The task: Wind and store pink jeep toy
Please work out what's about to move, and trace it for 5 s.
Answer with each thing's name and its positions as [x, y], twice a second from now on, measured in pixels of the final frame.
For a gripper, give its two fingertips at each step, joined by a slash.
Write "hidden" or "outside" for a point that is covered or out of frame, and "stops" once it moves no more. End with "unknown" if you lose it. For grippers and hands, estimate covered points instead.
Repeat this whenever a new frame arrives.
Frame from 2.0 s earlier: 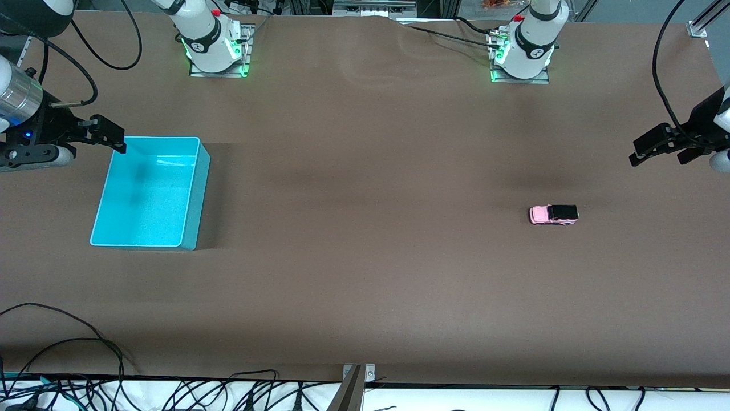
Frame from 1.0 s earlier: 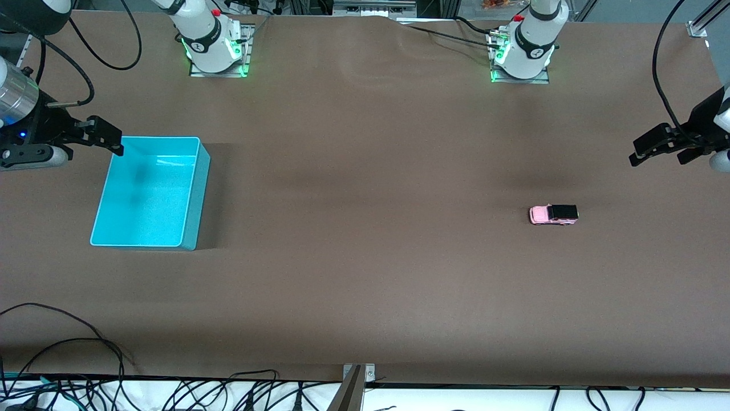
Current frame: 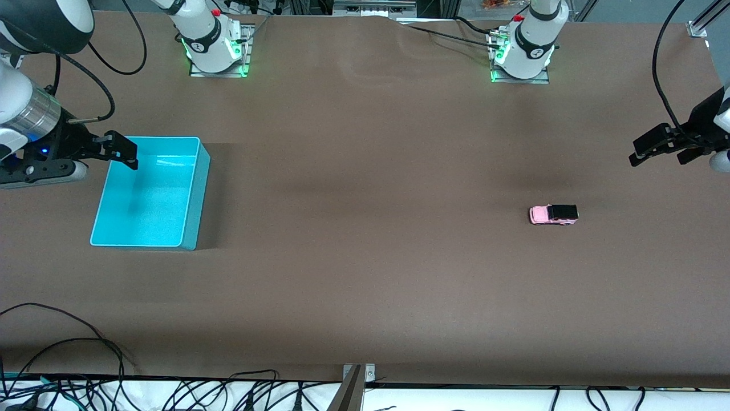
robot's left gripper: [633, 161]/[677, 160] [633, 161]/[677, 160] [633, 161]/[677, 160] [633, 161]/[677, 160] [633, 161]/[677, 160] [633, 161]/[677, 160] [633, 161]/[677, 160] [633, 161]/[678, 160] [622, 161]/[667, 161] [618, 171]/[660, 167] [594, 201]/[619, 175]
robot's right gripper: [89, 171]/[134, 166] [95, 175]/[139, 169] [80, 176]/[127, 170] [67, 175]/[116, 170] [44, 176]/[96, 172] [44, 174]/[97, 169] [58, 178]/[109, 173] [78, 171]/[125, 166] stops

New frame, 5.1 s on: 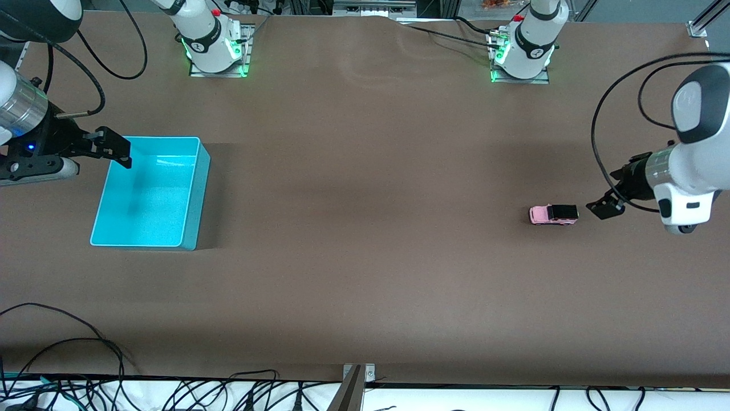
pink toy jeep: [553, 215] [553, 215] [553, 215] [553, 215] [553, 216] [541, 218] [506, 212] [505, 212] [525, 214] [567, 216] [586, 217]
robot's left gripper: [590, 206]/[611, 177] [588, 221]/[592, 187] [570, 225]/[569, 194] [567, 228]/[560, 200] [562, 222]/[559, 207] [549, 224]/[547, 209] [514, 219]/[513, 204] [511, 219]/[509, 204] [530, 221]/[528, 206] [576, 223]/[574, 209] [597, 224]/[594, 207]
robot's right gripper: [80, 170]/[128, 164] [81, 170]/[128, 164] [80, 171]/[128, 165] [91, 172]/[138, 165] [87, 173]/[134, 167] [71, 186]/[121, 180] [76, 180]/[124, 174] [84, 169]/[131, 164] stops

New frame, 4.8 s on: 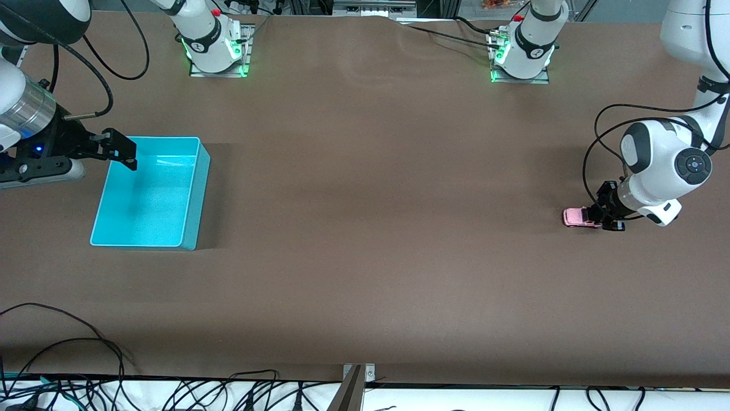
pink toy jeep: [587, 217] [583, 217] [583, 217] [583, 217] [572, 220] [534, 218] [509, 216] [546, 220] [587, 220] [538, 221] [488, 222]
robot's left gripper: [597, 222]/[594, 208] [605, 230]/[601, 201] [601, 230]/[598, 200] [592, 225]/[590, 202] [584, 224]/[583, 209] [533, 227]/[532, 212] [515, 223]/[514, 208] [554, 226]/[552, 212] [597, 228]/[594, 209] [624, 228]/[623, 197] [651, 231]/[658, 195]

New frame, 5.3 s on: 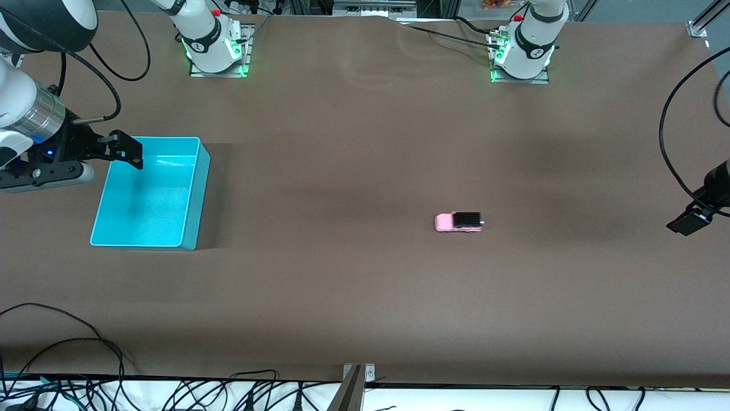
pink toy jeep: [459, 223] [367, 222] [275, 221] [220, 220] stops
robot's left gripper: [671, 226]/[697, 196] [654, 213]/[697, 205] [647, 202]/[692, 198] [651, 198]/[695, 193] [645, 188]/[690, 182] [632, 156]/[679, 151] [617, 147]/[661, 142] [615, 154]/[658, 149] [614, 156]/[657, 152] stops
robot's right gripper: [93, 172]/[139, 165] [94, 177]/[141, 170] [94, 181]/[142, 173] [103, 187]/[150, 182] [118, 197]/[163, 193] [104, 204]/[147, 203] [144, 209]/[182, 206] [179, 212]/[212, 212] [209, 206]/[234, 221] [223, 210]/[234, 235] [224, 207]/[230, 234]

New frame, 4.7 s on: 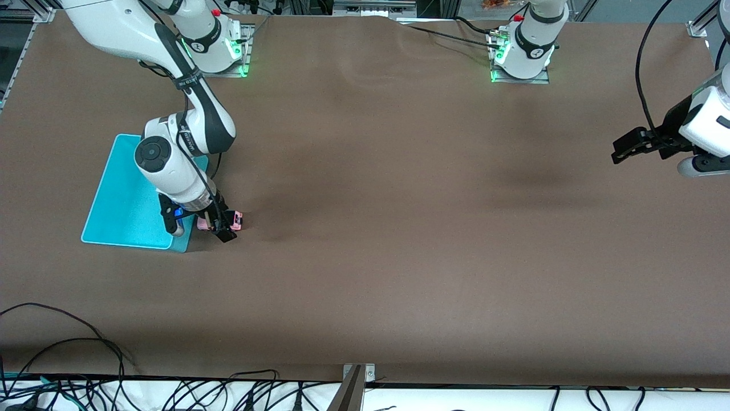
pink toy jeep: [220, 220] [220, 220] [220, 220] [212, 229] [200, 227] [165, 208] [138, 193] [138, 186] [146, 183] stops
robot's left gripper: [616, 159]/[659, 154] [618, 158]/[663, 154] [618, 158]/[663, 154] [617, 154]/[662, 150] [619, 151]/[664, 147] [617, 146]/[663, 143] [603, 157]/[647, 154] stops
robot's right gripper: [225, 210]/[233, 236] [220, 205]/[226, 232] [219, 206]/[224, 230] [219, 221]/[220, 236] [201, 222]/[202, 238] [161, 200]/[173, 213] [118, 182]/[135, 188] [142, 179]/[157, 183] [140, 177]/[155, 180] [142, 177]/[157, 181] [126, 178]/[155, 184]

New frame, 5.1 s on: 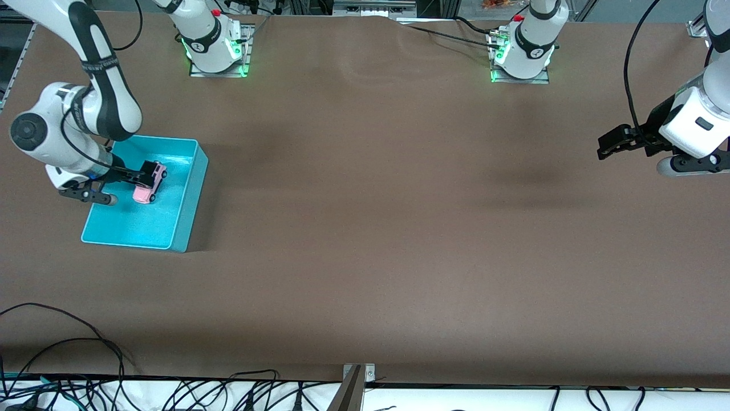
robot's right gripper: [121, 179]/[150, 185] [90, 179]/[124, 184] [60, 137]/[97, 143] [42, 104]/[83, 106] [81, 125]/[124, 128] [71, 139]/[117, 137] [67, 137]/[112, 134] stops

